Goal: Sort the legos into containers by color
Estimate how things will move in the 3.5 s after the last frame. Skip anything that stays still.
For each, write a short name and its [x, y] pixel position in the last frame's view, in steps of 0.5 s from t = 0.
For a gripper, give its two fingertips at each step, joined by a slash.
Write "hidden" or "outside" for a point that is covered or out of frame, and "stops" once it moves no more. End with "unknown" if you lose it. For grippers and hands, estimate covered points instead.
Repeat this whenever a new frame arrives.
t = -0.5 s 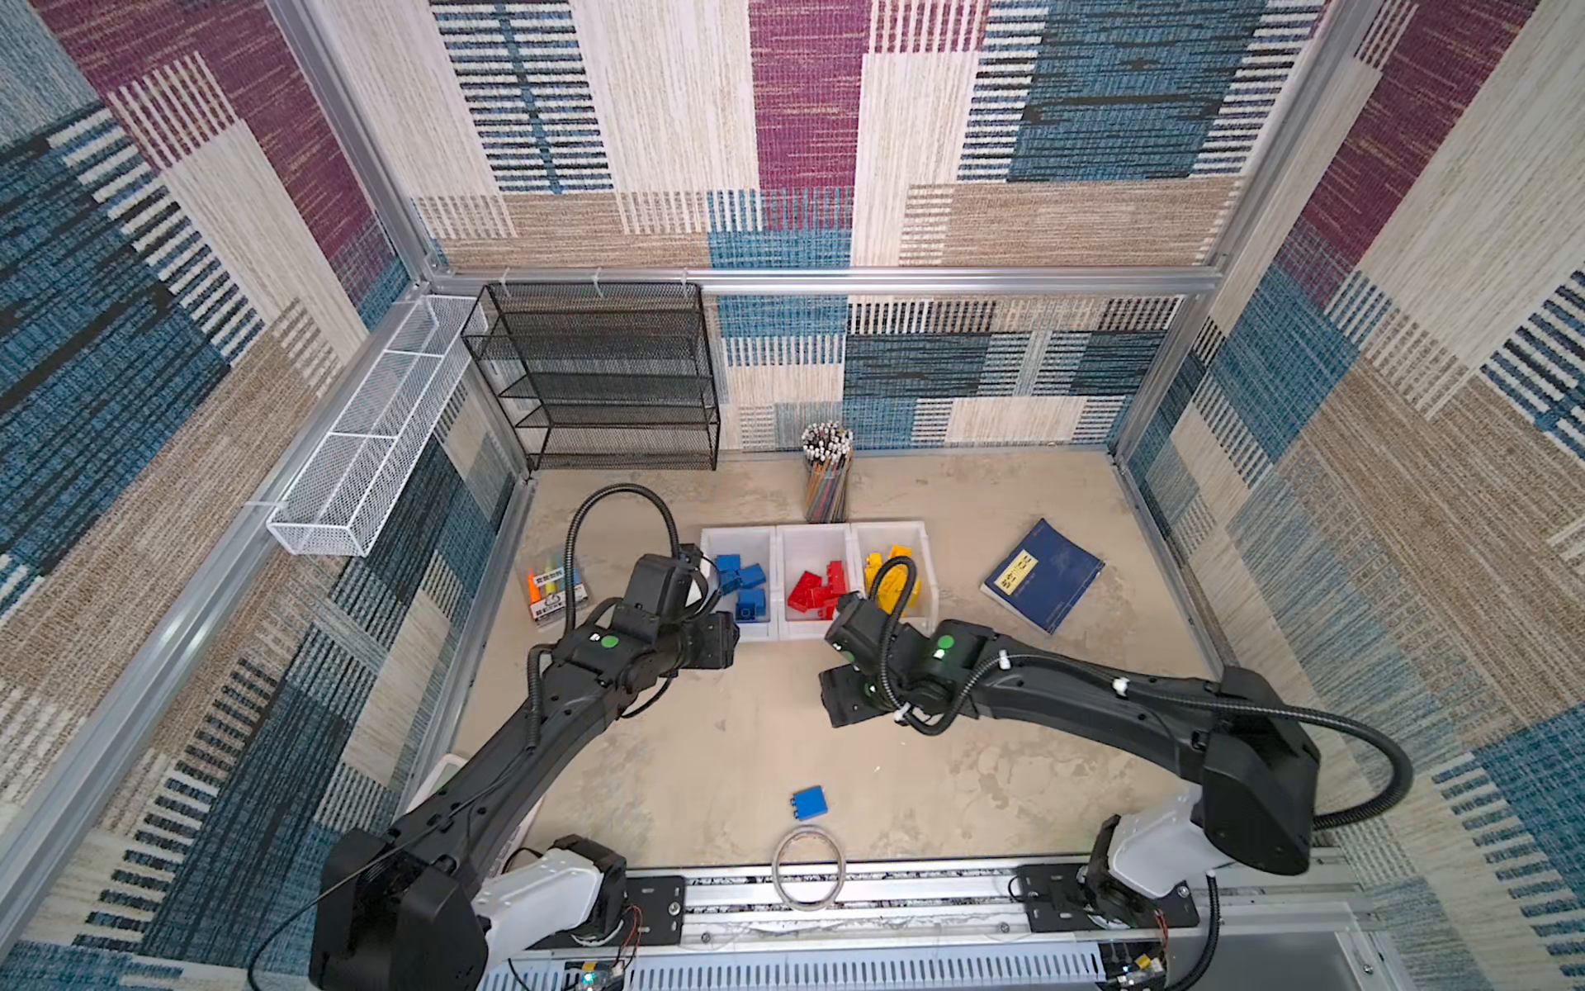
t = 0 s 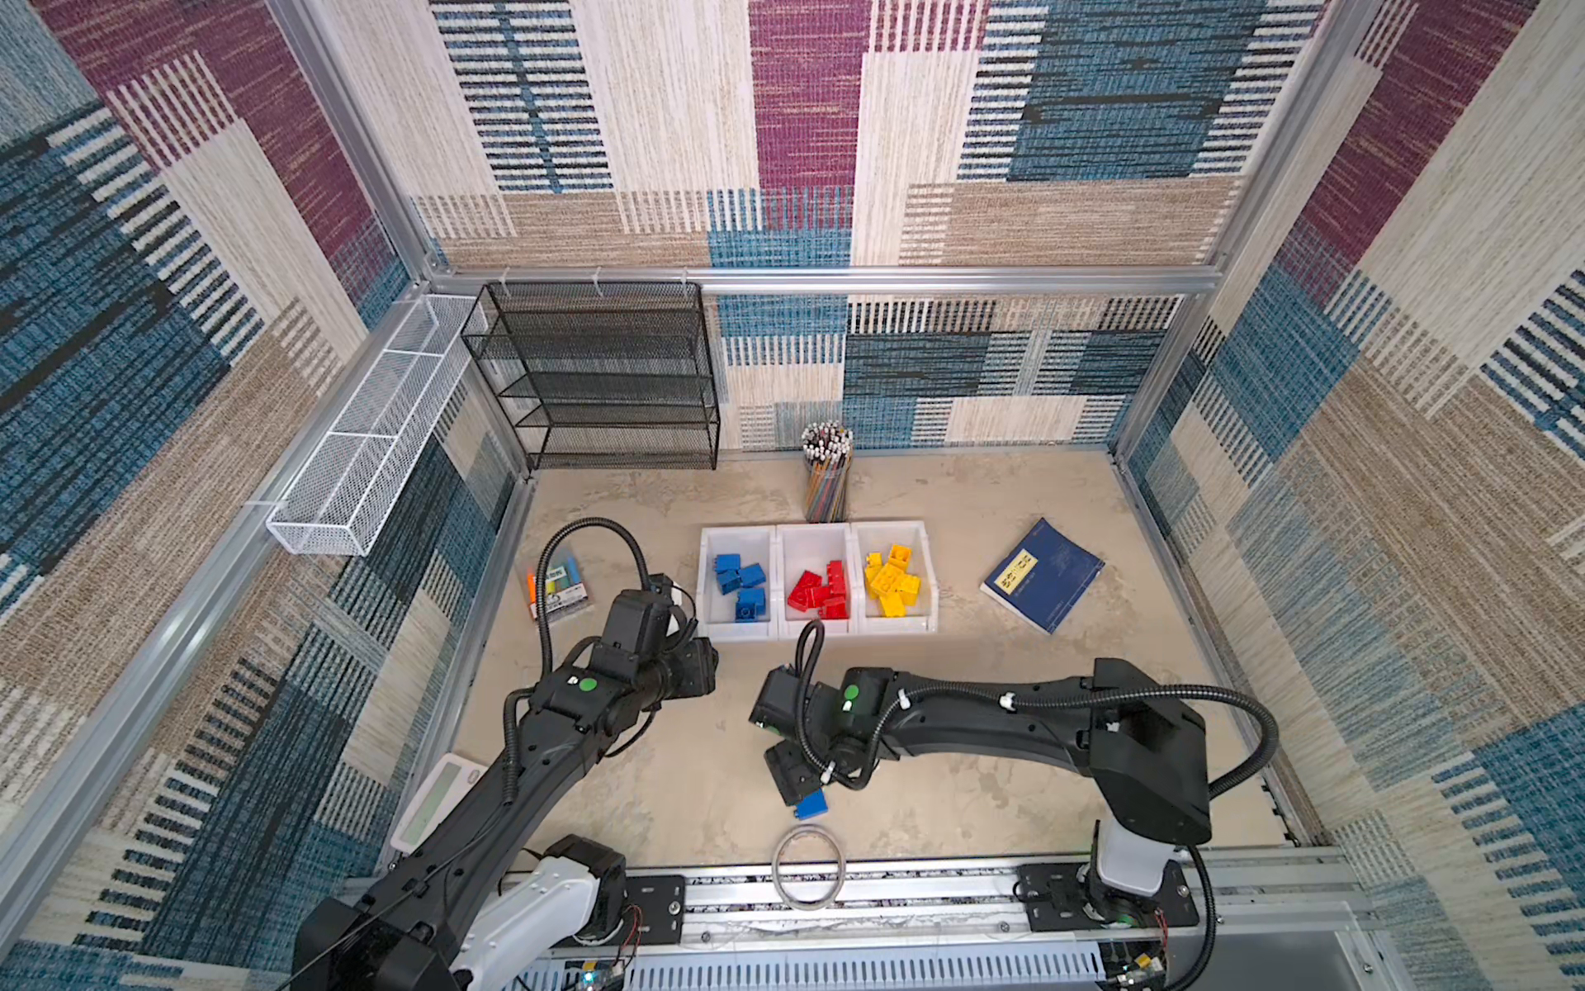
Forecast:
blue lego brick: [807, 803] hidden hidden hidden hidden [723, 591] stops
robot's left gripper: [678, 661]/[716, 657] [678, 678]/[715, 673] [677, 681]/[714, 676] [678, 685]/[715, 680] [675, 696]/[712, 689] [669, 697]/[706, 688] [586, 631]/[658, 616] [563, 632]/[627, 616]
robot's right gripper: [782, 782]/[831, 757] [787, 808]/[826, 789] [790, 802]/[817, 789] [775, 695]/[801, 685] [729, 560]/[756, 552] [744, 545]/[793, 530] [1001, 520]/[1076, 523] [1060, 600]/[1127, 617]

